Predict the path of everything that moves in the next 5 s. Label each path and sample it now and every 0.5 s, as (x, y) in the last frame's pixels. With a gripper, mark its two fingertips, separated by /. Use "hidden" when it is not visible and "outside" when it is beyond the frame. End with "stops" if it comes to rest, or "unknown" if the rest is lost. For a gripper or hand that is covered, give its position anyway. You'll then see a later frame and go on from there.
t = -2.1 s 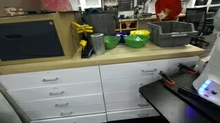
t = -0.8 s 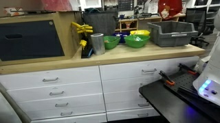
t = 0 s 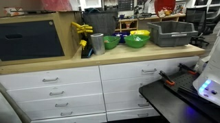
red bowl: (165, 5) (167, 6) (170, 4) (166, 7) (158, 9) (153, 11) (148, 14) (146, 16) (145, 17) stops
gripper: outside outside outside outside outside (165, 0)/(165, 0) (161, 4)/(160, 4) (159, 6)/(159, 6) stops

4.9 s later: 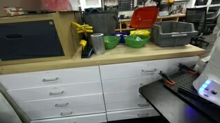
red bowl: (144, 17) (144, 17) (142, 20) (134, 26) (126, 32) (127, 39) (127, 45) (126, 47) stops
gripper: (158, 7)/(158, 7) (158, 7)/(158, 8) (155, 10)/(155, 10) (149, 16)/(148, 16) (141, 24)/(141, 24) (143, 31)/(142, 31) (142, 38)/(142, 38) (141, 40)/(139, 40) (142, 35)/(134, 35) (146, 25)/(137, 27) (152, 15)/(142, 17)

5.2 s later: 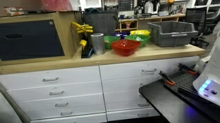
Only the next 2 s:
gripper: (154, 12)/(143, 14) (156, 2)/(145, 4) outside stops

